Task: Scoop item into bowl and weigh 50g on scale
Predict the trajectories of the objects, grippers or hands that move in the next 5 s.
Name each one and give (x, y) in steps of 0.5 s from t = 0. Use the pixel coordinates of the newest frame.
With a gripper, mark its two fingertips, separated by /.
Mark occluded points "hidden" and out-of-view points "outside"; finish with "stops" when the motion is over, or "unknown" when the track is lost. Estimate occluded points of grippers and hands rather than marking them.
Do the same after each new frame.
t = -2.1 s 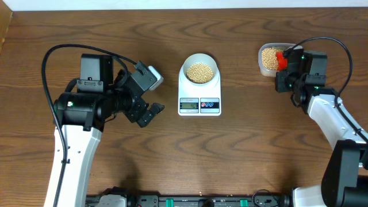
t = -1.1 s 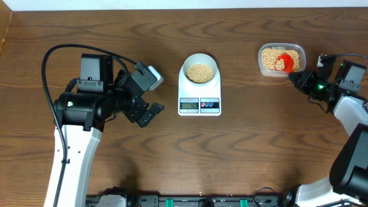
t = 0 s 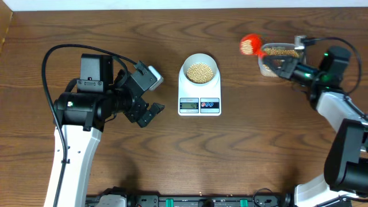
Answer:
red measuring scoop: (259, 51) (223, 59) (216, 57) stops
robot's right gripper: (261, 59)/(261, 59) (229, 65)/(229, 65) (222, 63)/(222, 63) stops

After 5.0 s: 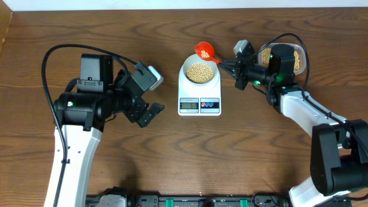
red measuring scoop: (213, 57) (214, 57) (218, 52) (242, 47) (261, 49) (283, 53) (305, 62) (332, 78) (338, 94) (333, 96) (316, 72)
robot's right gripper: (220, 63)/(220, 63) (220, 63)/(220, 63) (225, 58)/(225, 58) (248, 53)/(248, 53) (266, 56)/(266, 56) (287, 61)/(287, 61) (309, 70)/(309, 70) (338, 88)/(338, 88) (341, 101)/(341, 101) (335, 102)/(335, 102) (317, 78)/(317, 78)

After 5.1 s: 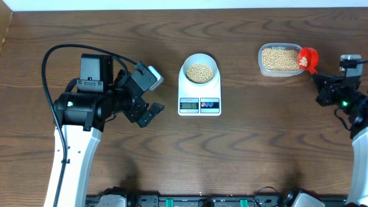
red measuring scoop: (312, 67) (301, 59) (298, 55) (268, 54) (230, 55) (216, 60) (208, 66) (206, 70) (205, 72) (207, 72) (210, 68)
robot's right gripper: (314, 75)/(314, 75) (304, 65)/(304, 65) (299, 63)/(299, 63) (287, 50)/(287, 50) (236, 58)/(236, 58) (208, 72)/(208, 72) (211, 73)/(211, 73) (211, 68)/(211, 68) (214, 77)/(214, 77) (209, 80)/(209, 80) (218, 72)/(218, 72)

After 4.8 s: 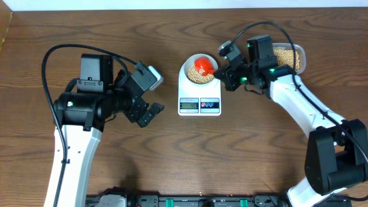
red measuring scoop: (209, 70) (210, 66) (210, 63) (209, 64) (207, 65) (215, 63) (236, 55) (286, 55) (297, 55) (306, 59) (329, 71)
robot's right gripper: (216, 74)/(216, 74) (218, 72)/(218, 72) (218, 68)/(218, 68) (215, 69)/(215, 69) (215, 69)/(215, 69) (213, 70)/(213, 70) (244, 60)/(244, 60) (295, 62)/(295, 62) (306, 60)/(306, 60) (290, 57)/(291, 56) (304, 33)/(304, 33)

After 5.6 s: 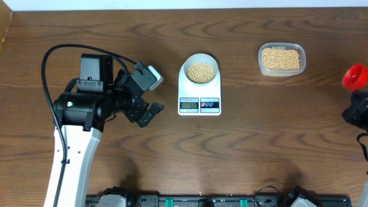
red measuring scoop: (358, 86) (323, 96) (295, 104) (286, 107) (282, 110) stops
robot's right gripper: (354, 94)/(354, 94) (306, 106)/(306, 106) (295, 109)/(295, 109) (287, 113)/(287, 113) (285, 108)/(297, 126) (298, 113)/(321, 126) (322, 74)/(356, 78) (311, 71)/(347, 65) (298, 75)/(329, 68) (287, 86)/(315, 80) (269, 105)/(298, 94)

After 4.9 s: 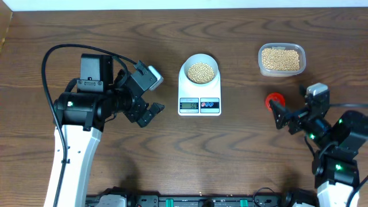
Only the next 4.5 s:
robot's right gripper: (271, 101)/(298, 89) (267, 117)/(297, 106) (272, 118)/(305, 107) (274, 114)/(308, 109) (270, 117)/(302, 113) (270, 117)/(302, 112) (271, 117)/(303, 112) (268, 118)/(300, 112) (267, 119)/(298, 114) (267, 119)/(298, 114)

